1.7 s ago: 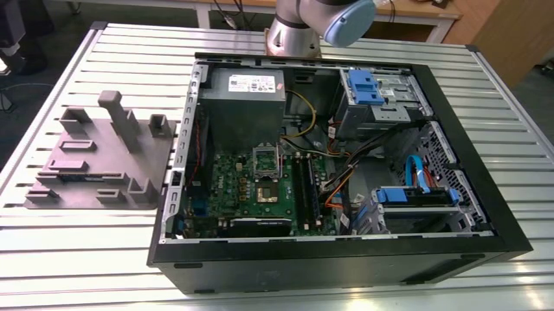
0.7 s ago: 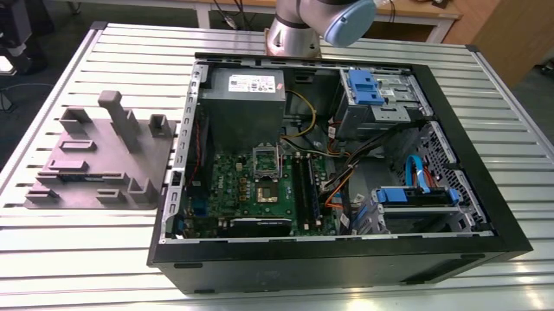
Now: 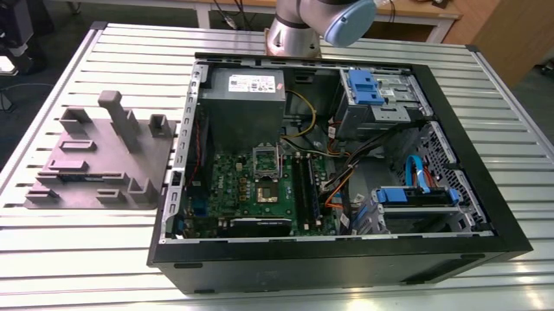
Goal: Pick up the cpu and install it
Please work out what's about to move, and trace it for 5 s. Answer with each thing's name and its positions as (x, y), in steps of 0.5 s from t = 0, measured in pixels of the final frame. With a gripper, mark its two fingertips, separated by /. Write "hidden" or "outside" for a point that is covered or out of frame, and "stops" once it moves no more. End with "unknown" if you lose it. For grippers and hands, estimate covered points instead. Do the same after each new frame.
silver CPU chip: (4, 66) (7, 66) (9, 66) (11, 66) (13, 66) (15, 66) (18, 66) (20, 66) (23, 66) (25, 66) (28, 67)
gripper: (30, 79)/(1, 78) (32, 79)/(3, 78) (34, 79)/(6, 78) (37, 79)/(8, 78) (39, 79)/(10, 78) (42, 79)/(13, 78) (44, 79)/(15, 78) (47, 79)/(18, 78) (49, 79)/(20, 78) (52, 79)/(23, 78) (54, 79)/(25, 79)

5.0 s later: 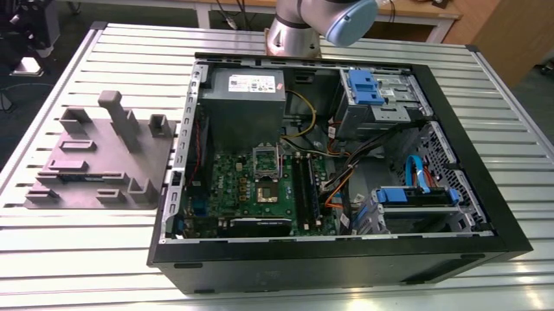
silver CPU chip: (28, 67) (30, 67) (31, 67) (33, 67) (34, 67) (35, 67) (36, 67) stops
gripper: (54, 79)/(25, 79) (55, 79)/(26, 79) (57, 79)/(28, 78) (59, 79)/(30, 79) (60, 79)/(31, 79) (61, 79)/(32, 79) stops

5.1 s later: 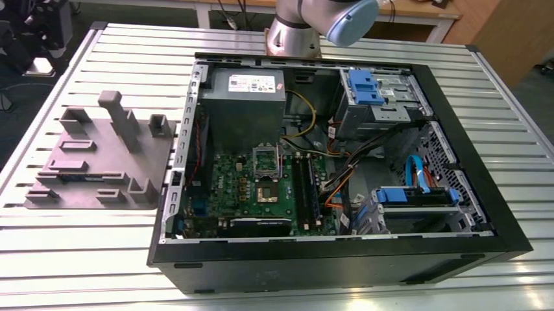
silver CPU chip: (40, 67) (41, 67) (42, 67) (43, 67) (44, 67) (45, 67) (46, 67) (47, 67) stops
gripper: (65, 79)/(36, 79) (66, 79)/(37, 79) (67, 79)/(38, 79) (68, 79)/(39, 79) (68, 79)/(40, 79) (69, 79)/(41, 79) (70, 79)/(41, 79) (71, 79)/(42, 79) (73, 79)/(45, 79) stops

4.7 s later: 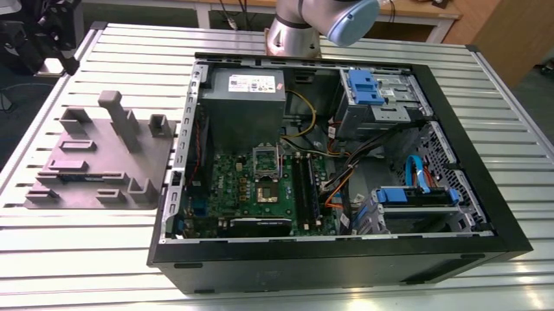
silver CPU chip: (51, 67) (52, 67) (54, 67) (55, 67) (57, 67) (59, 67) (60, 67) (61, 67) (63, 67) stops
gripper: (75, 79)/(47, 79) (78, 80)/(50, 79) (79, 80)/(51, 79) (80, 80)/(51, 79) (80, 80)/(52, 79) (81, 80)/(53, 79) (84, 80)/(55, 79) (85, 80)/(56, 79) (86, 80)/(58, 79) (88, 80)/(59, 79) (92, 80)/(64, 79)

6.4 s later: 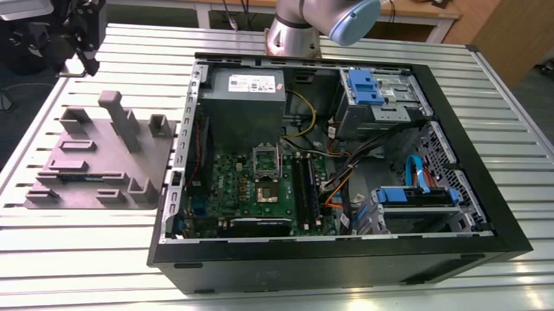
silver CPU chip: (73, 67) (74, 67) (75, 67) (76, 67) (77, 67) (78, 67) (80, 67) (81, 67) stops
gripper: (95, 80)/(67, 79) (97, 80)/(68, 79) (97, 80)/(69, 79) (98, 80)/(70, 79) (99, 80)/(71, 79) (101, 80)/(73, 79) (102, 80)/(74, 79) stops

